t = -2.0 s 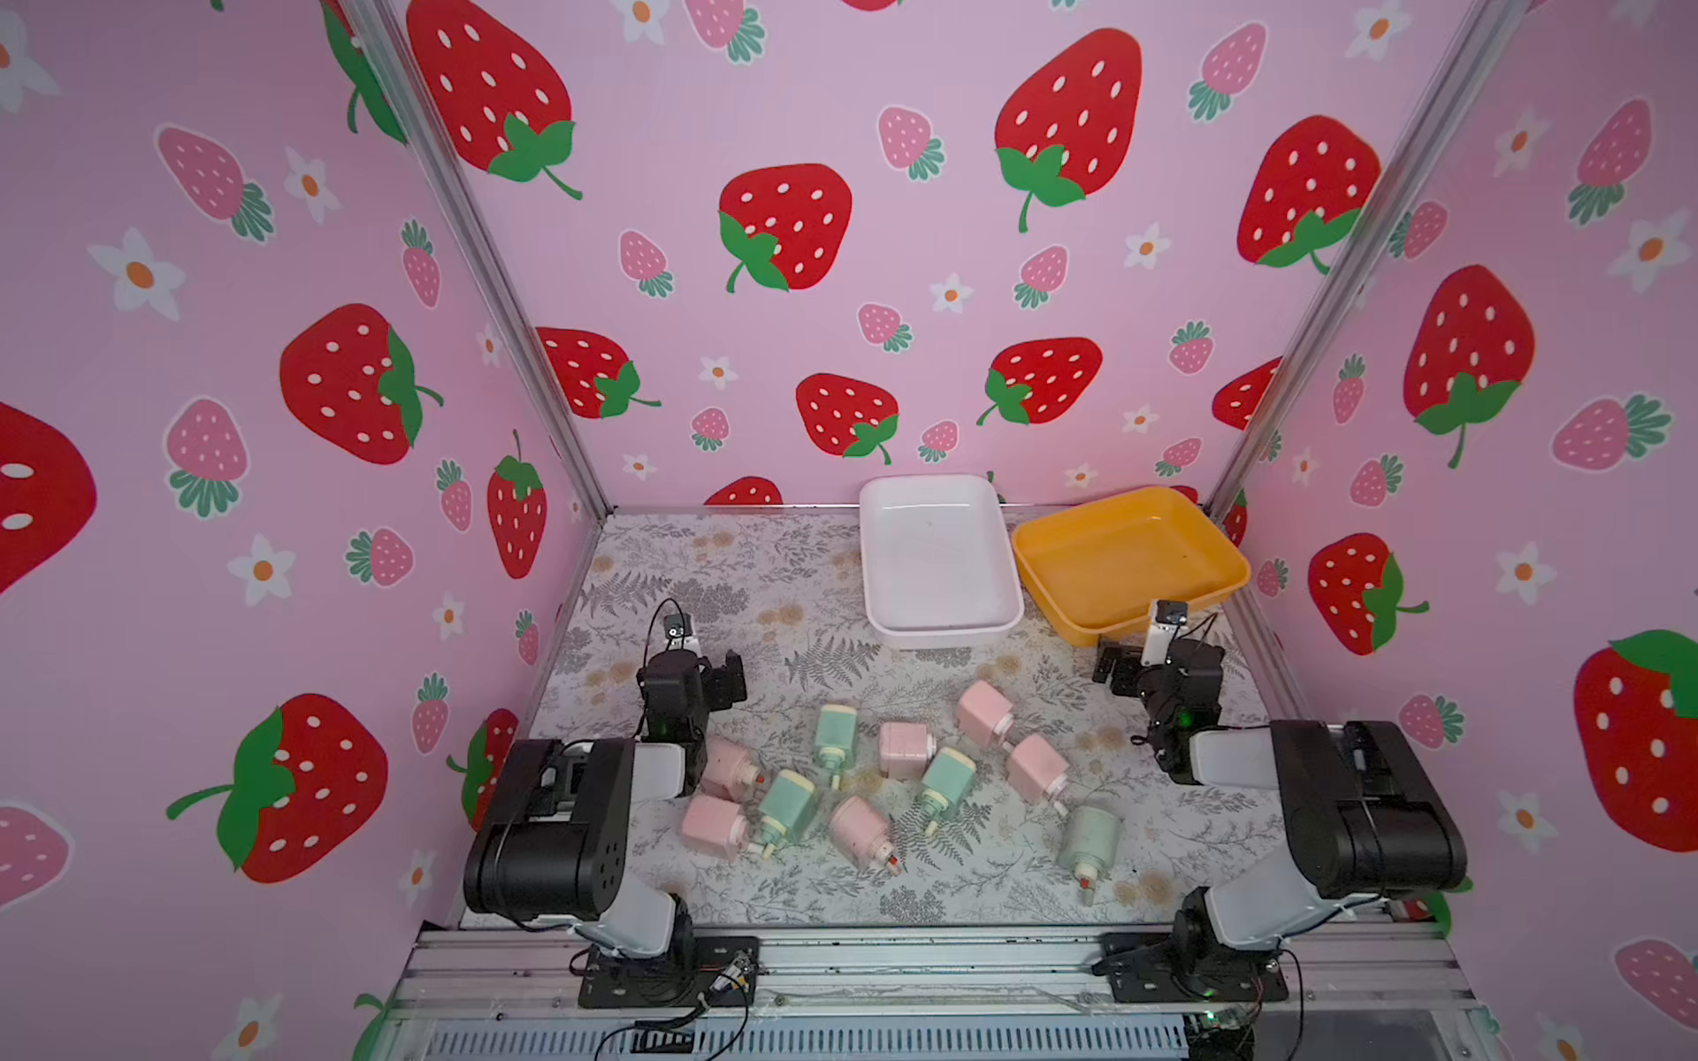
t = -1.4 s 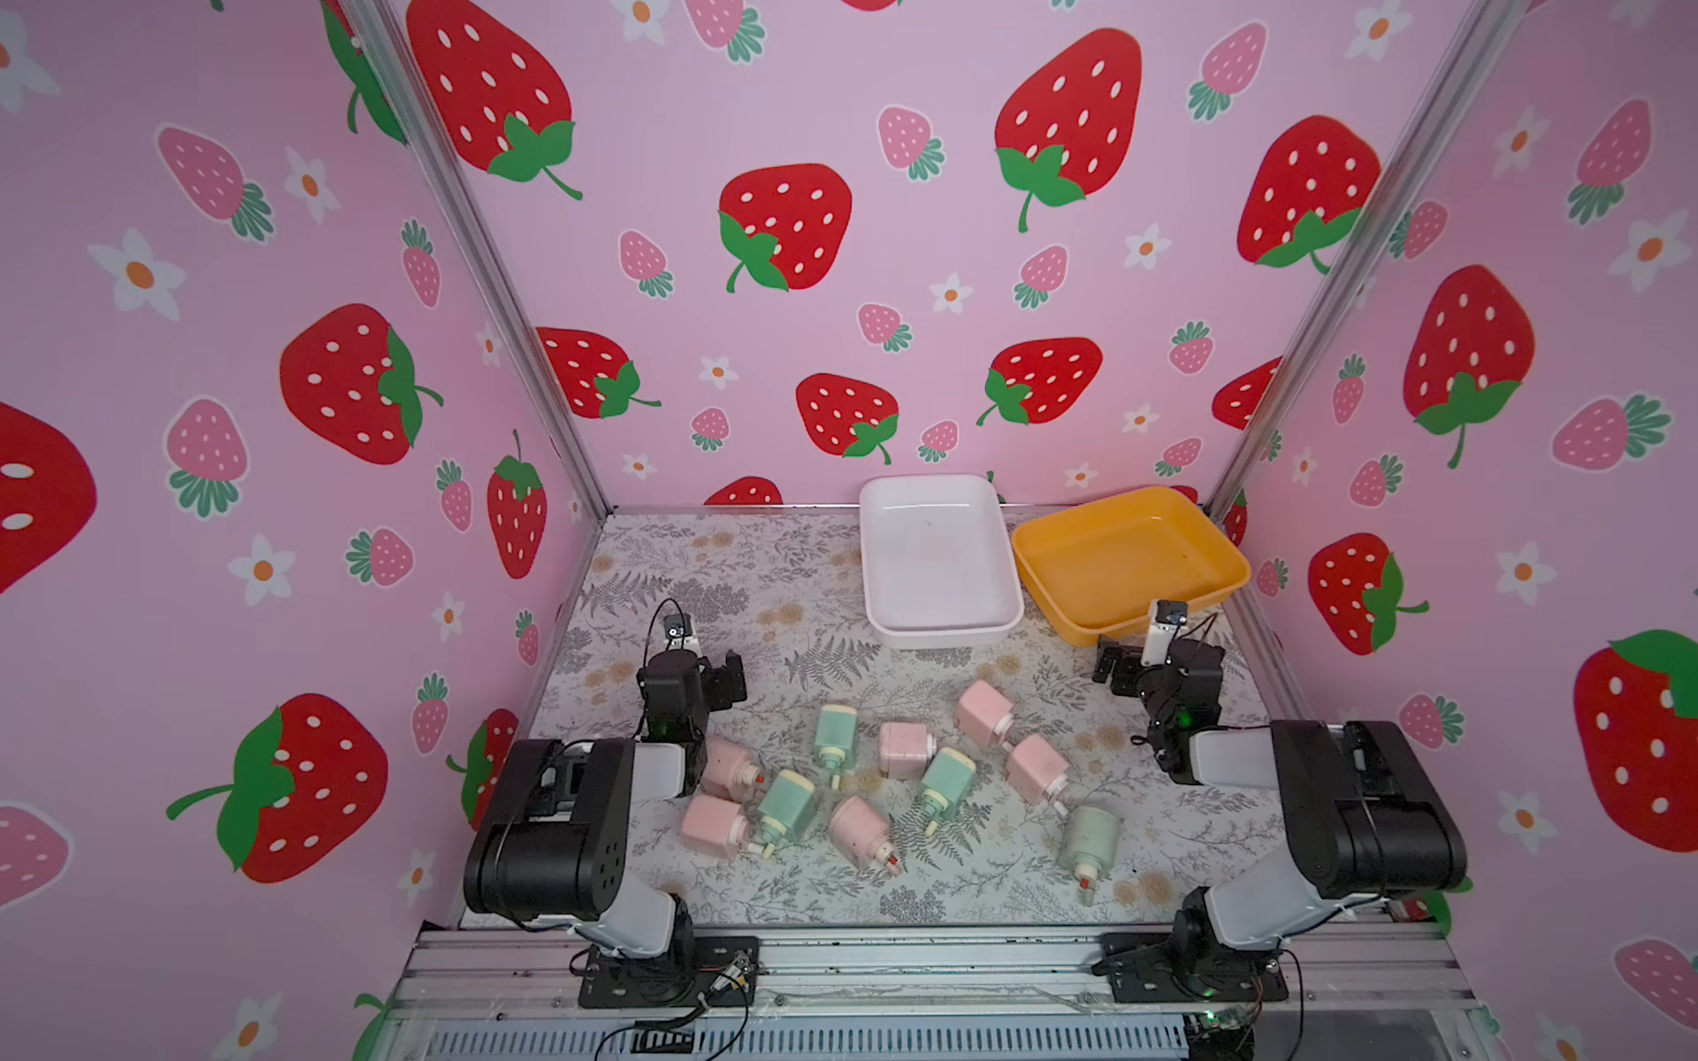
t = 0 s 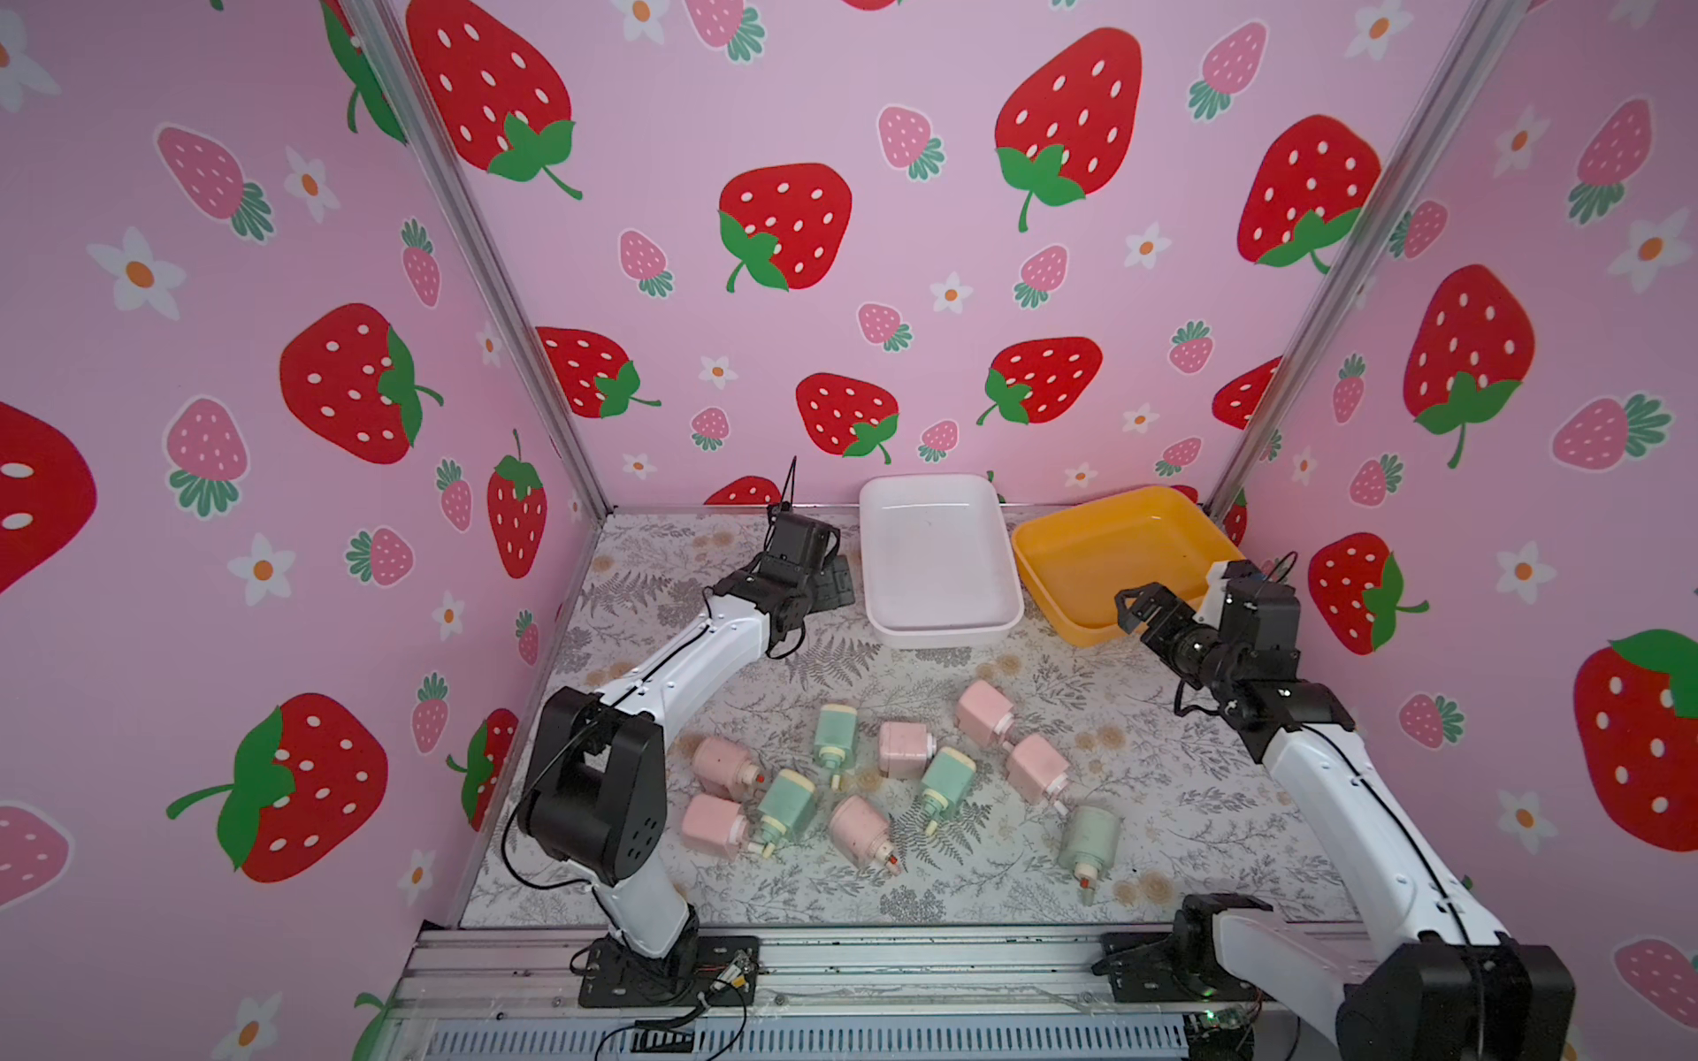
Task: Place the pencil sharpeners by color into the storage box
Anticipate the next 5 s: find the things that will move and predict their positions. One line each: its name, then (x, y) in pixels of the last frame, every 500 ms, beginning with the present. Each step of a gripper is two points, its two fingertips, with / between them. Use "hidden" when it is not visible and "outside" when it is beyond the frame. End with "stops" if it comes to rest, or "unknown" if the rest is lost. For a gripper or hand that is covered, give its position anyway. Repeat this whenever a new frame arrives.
white storage box: (939, 560) (939, 560) (939, 560) (932, 559) (882, 556) (771, 566) (716, 593) (719, 614) stops
robot's left gripper: (781, 587)/(840, 574) (843, 546)/(880, 541) (855, 562)/(869, 560) (860, 559)/(866, 558) (812, 569)/(816, 565) (737, 616)/(738, 609) (705, 663)/(706, 656) (713, 673)/(714, 663) (708, 690)/(717, 637) (722, 656)/(754, 597) (789, 620)/(843, 589)
robot's right gripper: (1119, 598)/(1163, 636) (1126, 607)/(1171, 645) (1128, 642)/(1179, 678) (1128, 633)/(1181, 668) (1127, 633)/(1179, 668) (1115, 626)/(1162, 662) (1114, 625)/(1160, 661) (1111, 626)/(1157, 661) (1110, 627)/(1156, 662) (1105, 631)/(1161, 656) (1078, 604)/(1129, 603)

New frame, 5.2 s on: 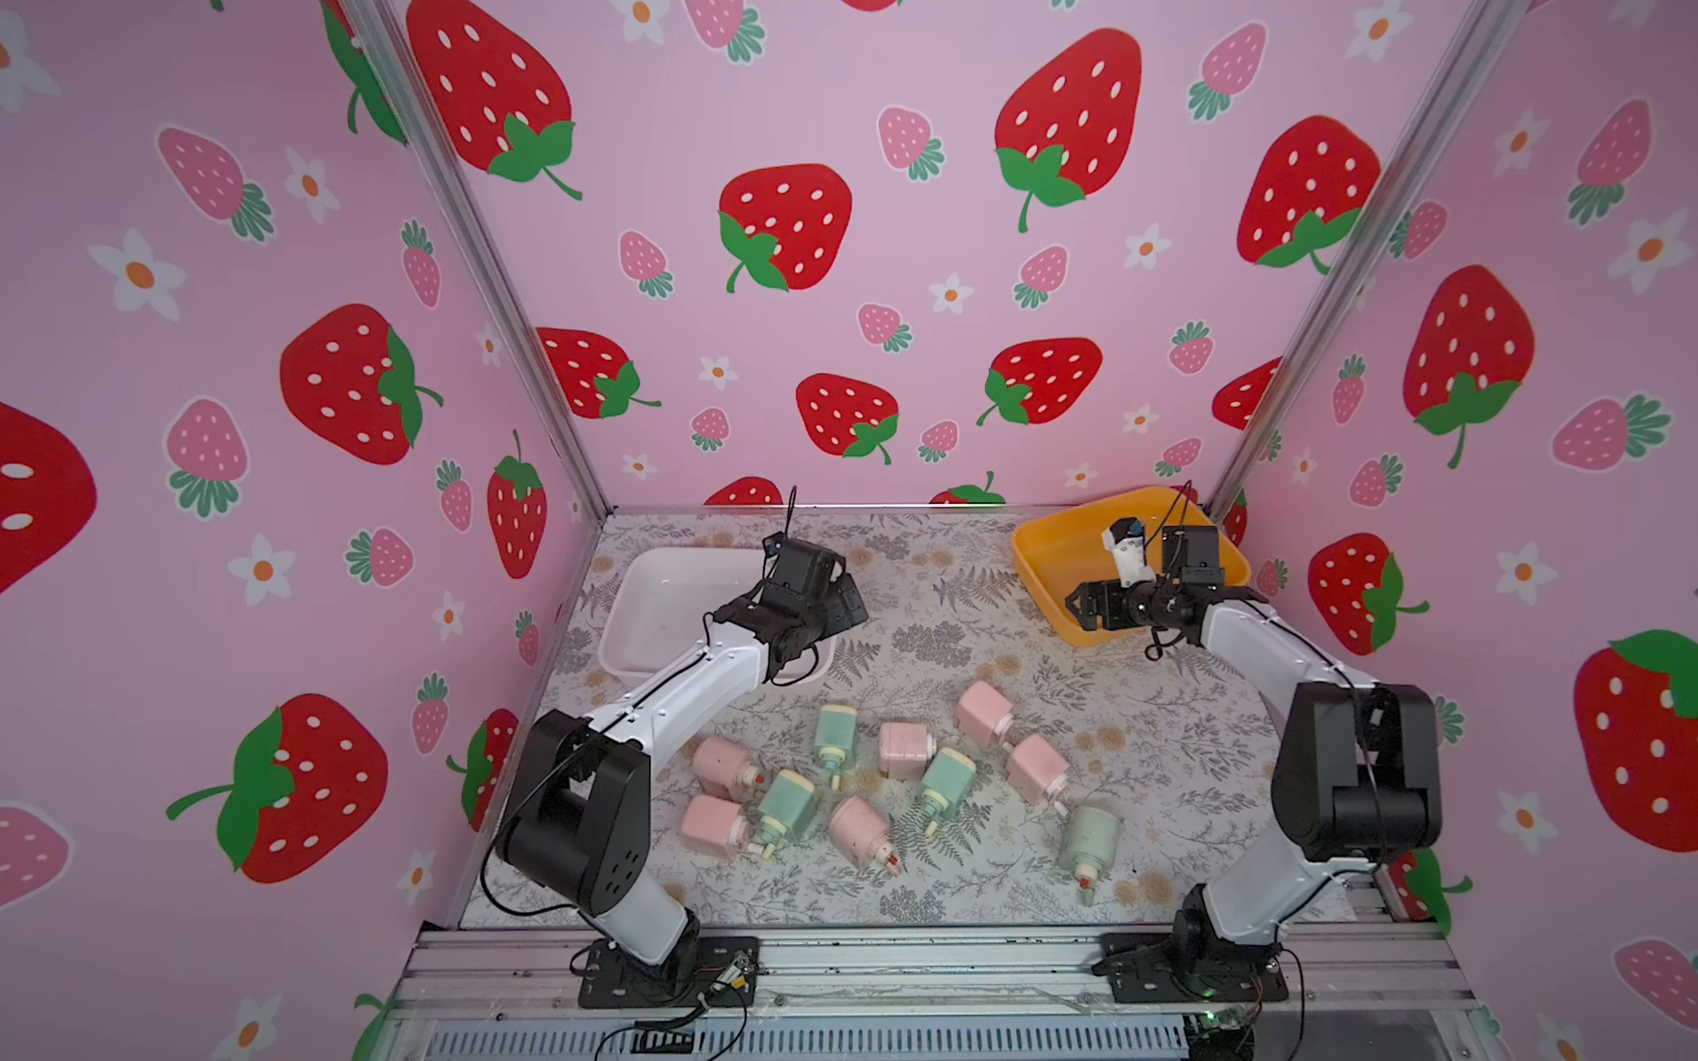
orange storage box: (1128, 562) (1128, 562) (1126, 563) (1120, 569) (1111, 578) (1072, 586) (1042, 587) (1024, 591) (1006, 595) stops
robot's left gripper: (797, 622)/(853, 597) (800, 623)/(858, 604) (789, 626)/(849, 611) (791, 626)/(851, 614) (799, 635)/(857, 622) (811, 646)/(867, 630) (838, 648)/(884, 620) (851, 637)/(893, 607) (847, 641)/(892, 613) (848, 621)/(896, 599) (860, 610)/(911, 593)
robot's right gripper: (1066, 601)/(1111, 594) (1042, 609)/(1072, 601) (1047, 614)/(1052, 613) (1018, 603)/(1024, 602) (1003, 597)/(1008, 598) (952, 604)/(957, 605) (924, 608)/(929, 609) (901, 609)/(907, 611) (901, 618)/(930, 627) (1046, 580)/(1101, 597) (1078, 585)/(1128, 598)

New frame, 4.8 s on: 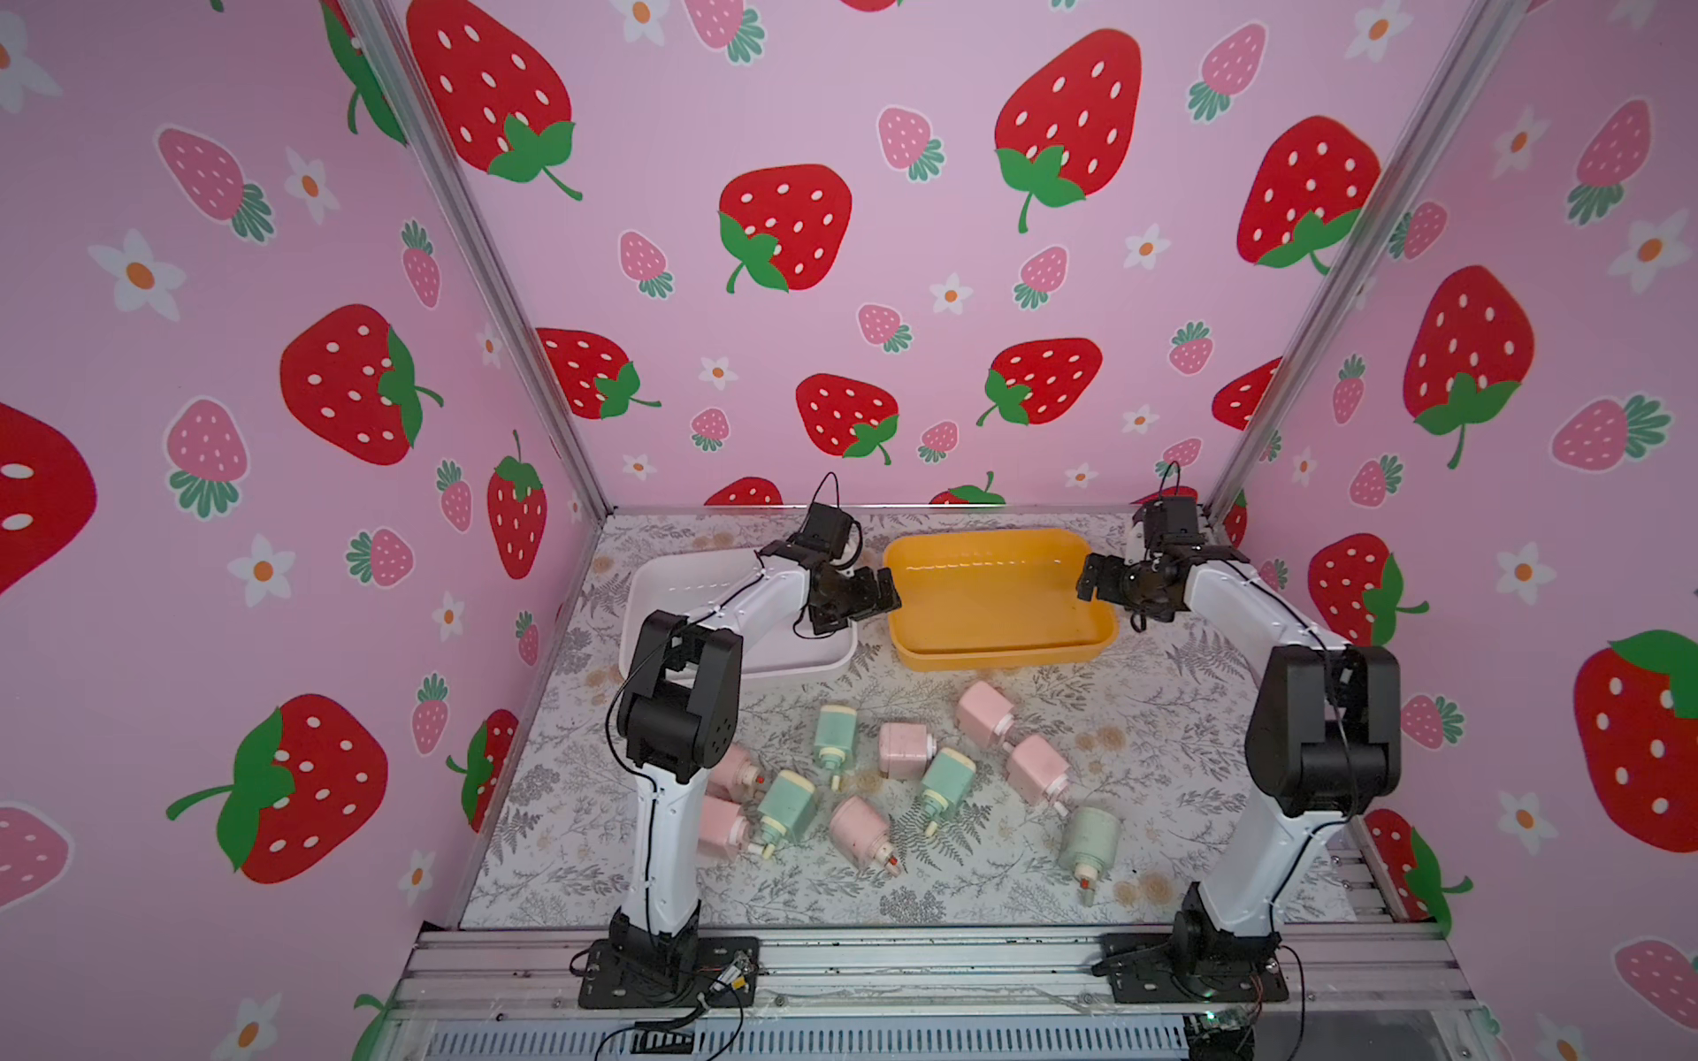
robot's left gripper: (852, 620)/(902, 602) (866, 610)/(918, 595) (881, 618)/(935, 613) (883, 625)/(936, 628) (881, 628)/(934, 635) (881, 624)/(934, 630) (878, 624)/(932, 629) (881, 626)/(934, 631) (872, 624)/(927, 629) (874, 621)/(931, 632) (887, 660)/(941, 691)
robot's right gripper: (1079, 584)/(1132, 599) (1074, 582)/(1120, 593) (1068, 594)/(1102, 602) (1084, 617)/(1103, 621) (1093, 622)/(1111, 624) (1105, 625)/(1112, 625) (1108, 626)/(1113, 626) (1106, 631)/(1112, 632) (1089, 629)/(1124, 632) (1049, 655)/(1110, 659) (1027, 706)/(1083, 711)

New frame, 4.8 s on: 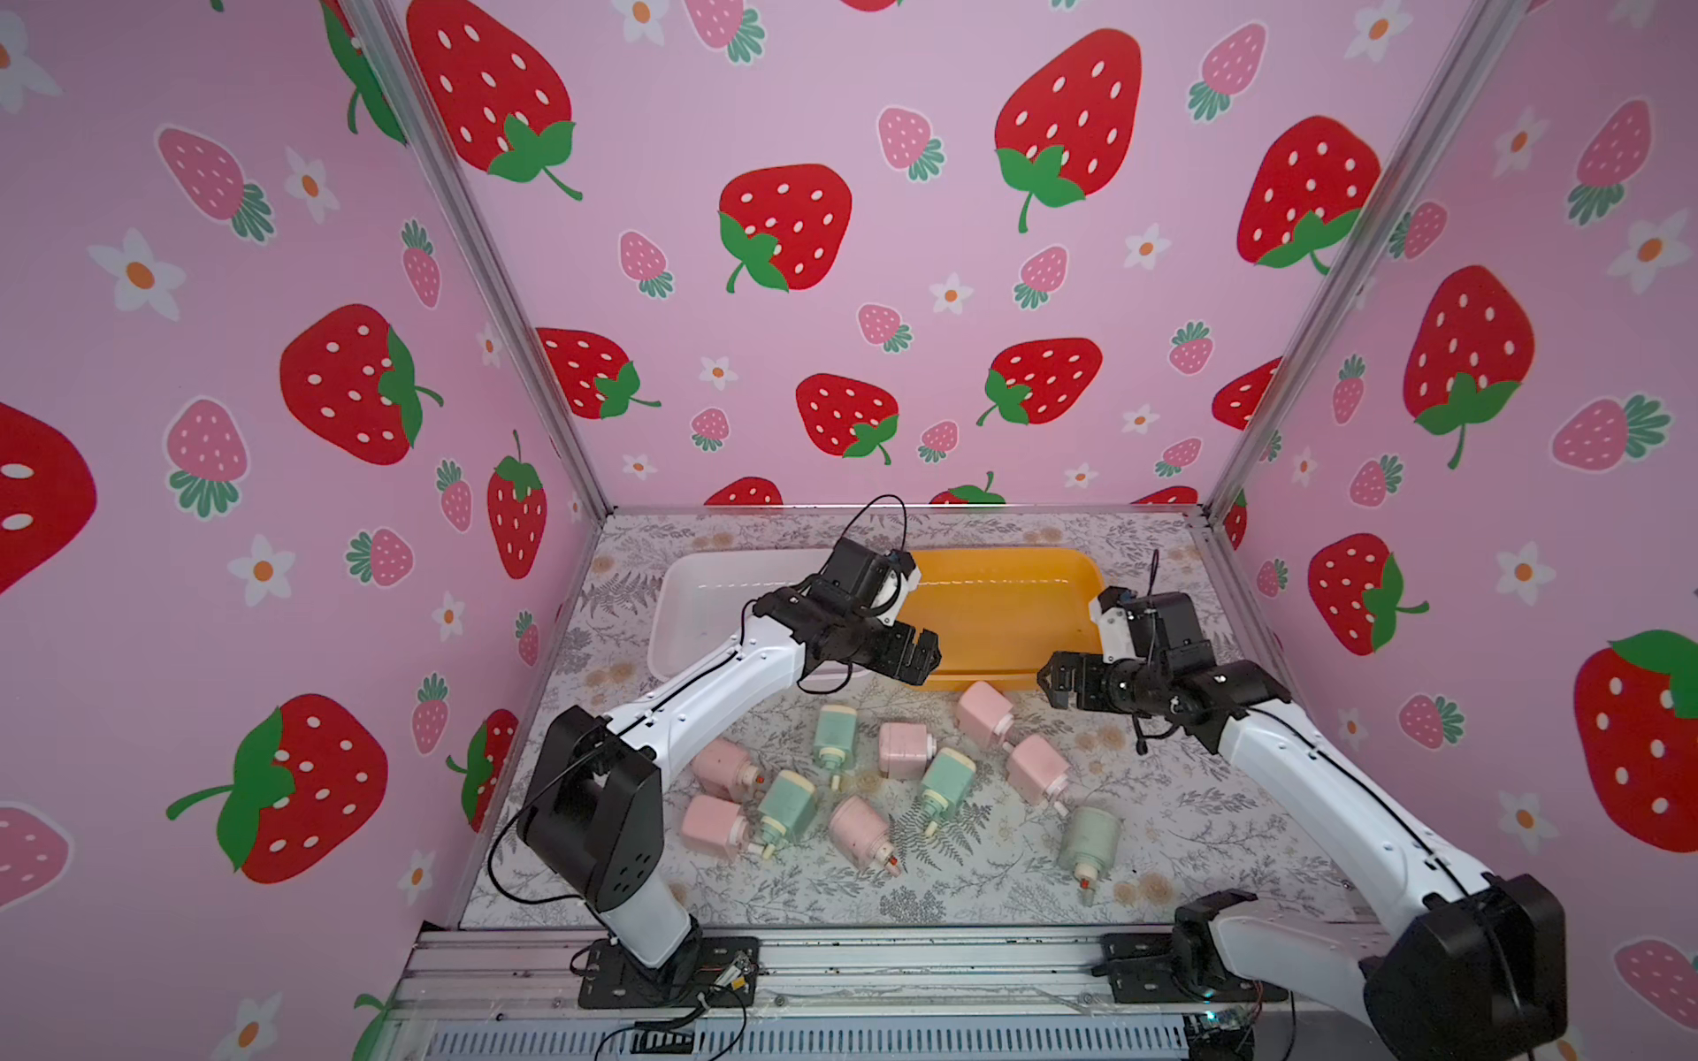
pink pencil sharpener: (1037, 769) (1037, 769) (1037, 769) (1042, 769) (1048, 771) (1056, 772) (1040, 714) (1033, 660) (1061, 623) (1065, 612) (1064, 602)
robot's left gripper: (882, 643)/(939, 663) (908, 684)/(953, 730) (904, 678)/(951, 724) (900, 677)/(950, 720) (900, 677)/(950, 720) (899, 674)/(950, 715) (857, 632)/(923, 648) (852, 625)/(916, 632) (840, 610)/(899, 613) (842, 599)/(900, 598) (845, 603)/(901, 598)
robot's right gripper: (1037, 681)/(1095, 686) (1016, 738)/(1072, 741) (1013, 765)/(1066, 758) (1023, 754)/(1072, 754) (1028, 761)/(1069, 759) (1036, 759)/(1072, 756) (1024, 713)/(1060, 709) (1030, 644)/(1062, 645) (1060, 616)/(1092, 622) (1055, 594)/(1086, 596) (1052, 588)/(1082, 588)

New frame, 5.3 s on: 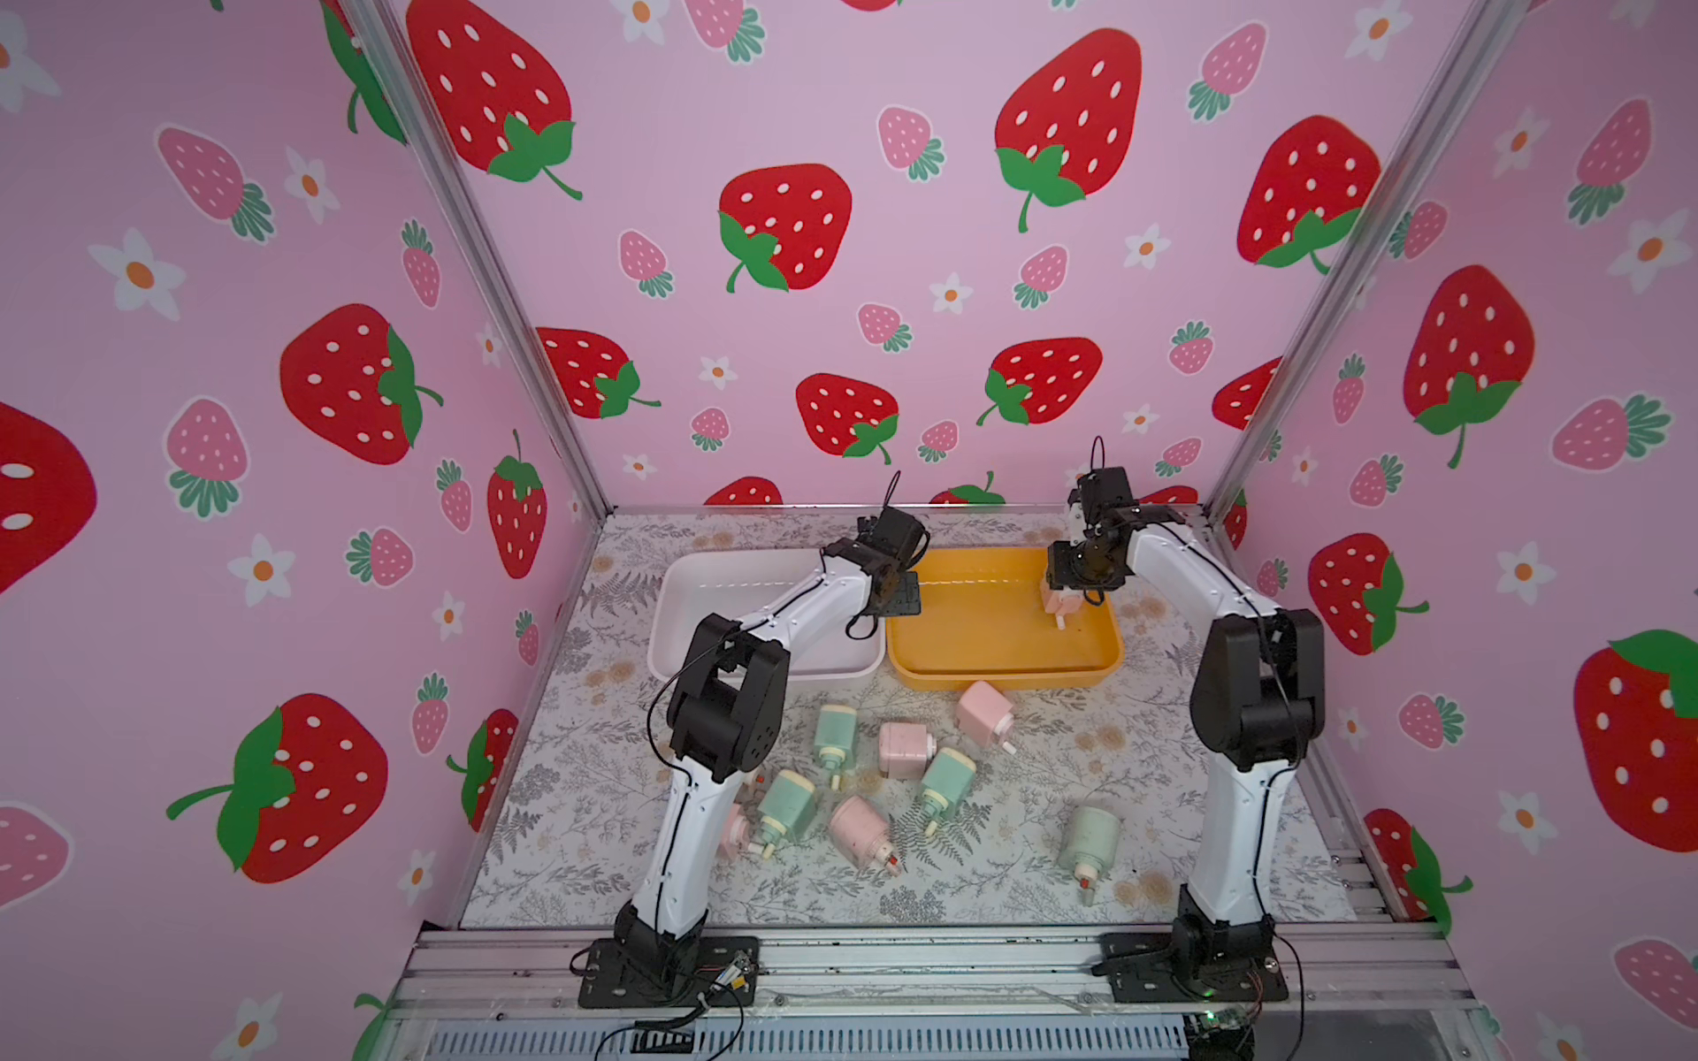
robot's right gripper: (1051, 576)/(1082, 576) (1054, 586)/(1085, 586) (1057, 586)/(1088, 585) (1056, 585)/(1087, 584) (1056, 590)/(1091, 589) (1052, 591)/(1093, 590) (1052, 572)/(1111, 572) (1077, 573)/(1140, 577) (1073, 582)/(1131, 590) (1033, 628)/(1088, 625) (1005, 664)/(1056, 651)

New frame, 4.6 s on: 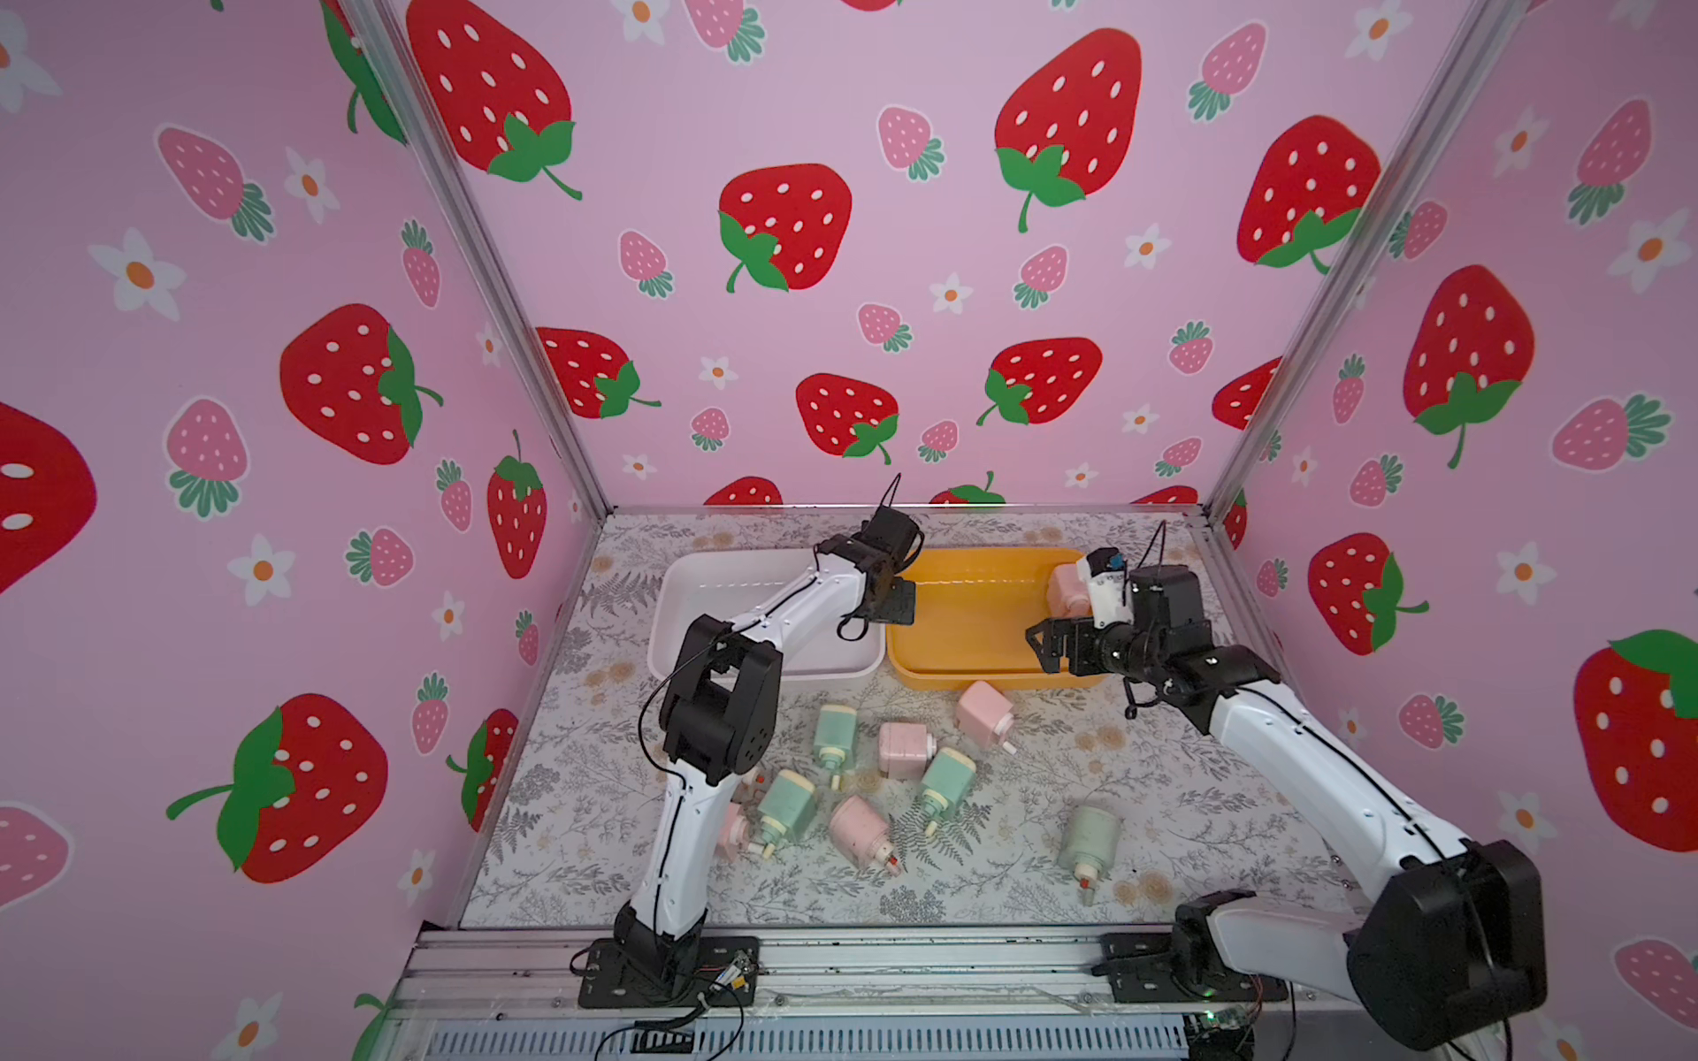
pink pencil sharpener: (984, 711) (984, 711) (984, 711) (984, 711) (984, 711) (982, 711) (981, 716) (983, 692) (984, 647) (1006, 597) (1019, 586)
robot's left gripper: (841, 605)/(898, 608) (856, 606)/(917, 611) (874, 666)/(932, 689) (891, 697)/(939, 736) (900, 692)/(946, 733) (900, 693)/(946, 734) (898, 695)/(944, 736) (898, 689)/(945, 730) (892, 659)/(944, 693) (863, 619)/(924, 634) (847, 600)/(908, 602)
robot's right gripper: (1025, 636)/(1080, 629) (1003, 670)/(1055, 659) (988, 702)/(1037, 692) (972, 725)/(1016, 709) (970, 728)/(1010, 706) (967, 727)/(997, 705) (969, 733)/(993, 714) (972, 722)/(996, 701) (973, 657)/(1002, 640) (993, 601)/(1024, 595) (1005, 587)/(1037, 583)

